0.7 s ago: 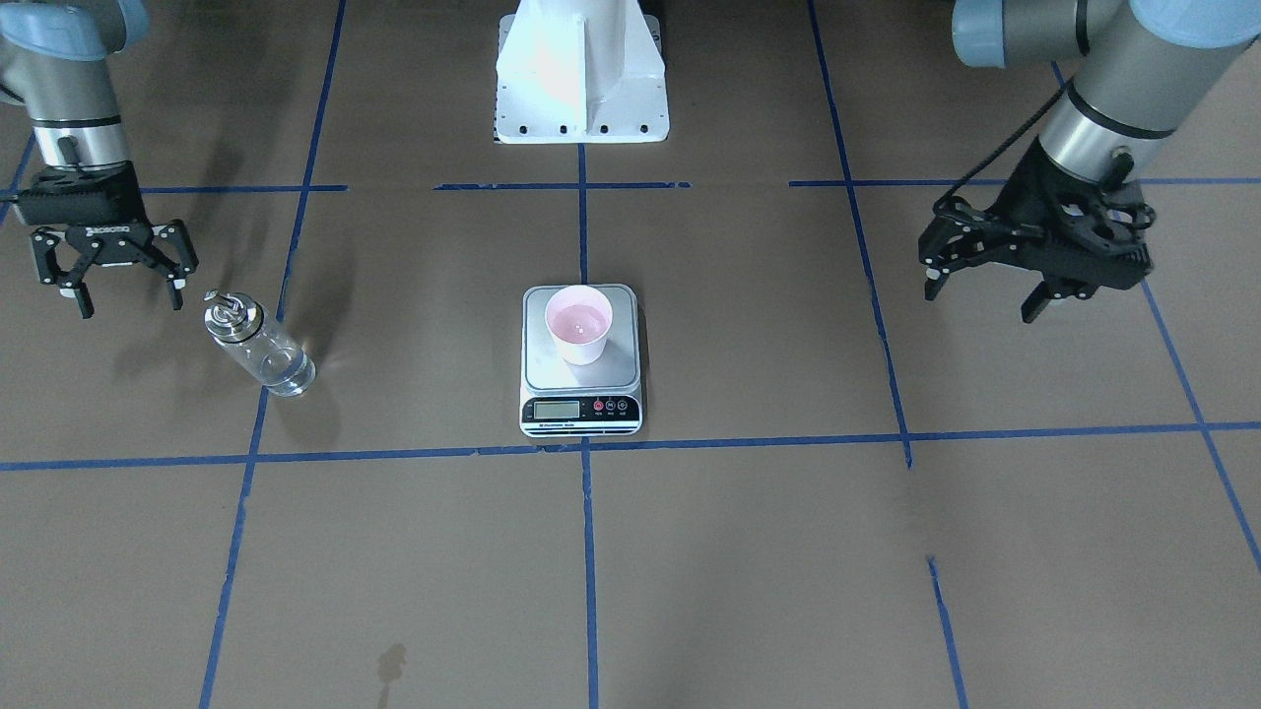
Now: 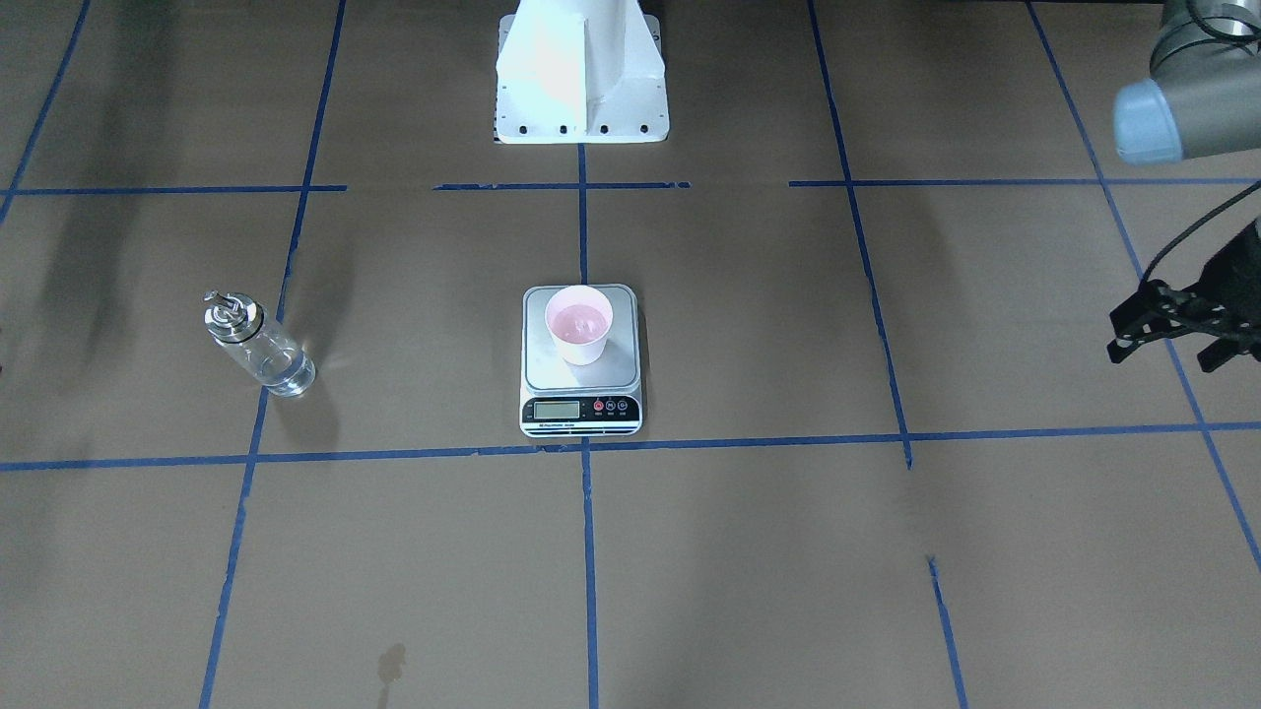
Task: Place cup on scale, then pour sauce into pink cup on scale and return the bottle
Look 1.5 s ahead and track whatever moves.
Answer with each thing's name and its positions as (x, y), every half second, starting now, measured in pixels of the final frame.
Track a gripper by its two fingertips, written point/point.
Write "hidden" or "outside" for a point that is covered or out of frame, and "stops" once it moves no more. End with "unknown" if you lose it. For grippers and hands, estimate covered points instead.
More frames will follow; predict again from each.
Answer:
robot's left gripper: (1191, 365)/(1107, 356) outside outside outside
robot's right gripper: (10, 370)/outside outside outside outside

